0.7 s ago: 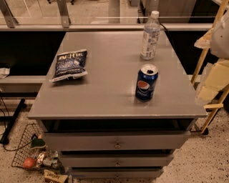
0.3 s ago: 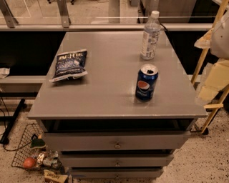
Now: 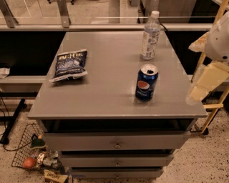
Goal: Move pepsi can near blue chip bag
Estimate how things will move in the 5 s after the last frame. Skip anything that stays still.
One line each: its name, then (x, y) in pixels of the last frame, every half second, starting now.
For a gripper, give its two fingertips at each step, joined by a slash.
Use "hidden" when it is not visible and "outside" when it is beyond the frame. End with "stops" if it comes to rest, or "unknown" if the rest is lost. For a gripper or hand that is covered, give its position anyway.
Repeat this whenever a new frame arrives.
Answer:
blue pepsi can: (147, 83) (147, 83) (147, 83) (147, 83) (147, 83) (145, 81) (145, 79) (145, 78) (145, 78) (132, 70) (119, 62)
robot gripper: (190, 101)/(189, 48) (154, 89)/(162, 47) (142, 86)/(152, 49) (141, 88)/(152, 53) (139, 89)/(151, 56) (135, 84)/(142, 63) (133, 80)/(138, 65) (133, 78)/(137, 63) (132, 78)/(137, 63) (120, 70)/(125, 56) (108, 62)/(112, 49)

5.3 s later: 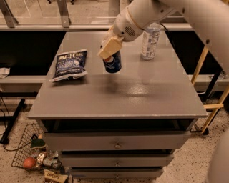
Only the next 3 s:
blue pepsi can: (111, 57) (103, 58) (97, 60) (93, 61) stops
robot gripper: (100, 56)/(103, 44) (92, 57)/(95, 44) (85, 59)/(88, 47) (82, 60)/(85, 48) (80, 61)/(83, 48) (80, 62)/(82, 48) (81, 68)/(84, 44)

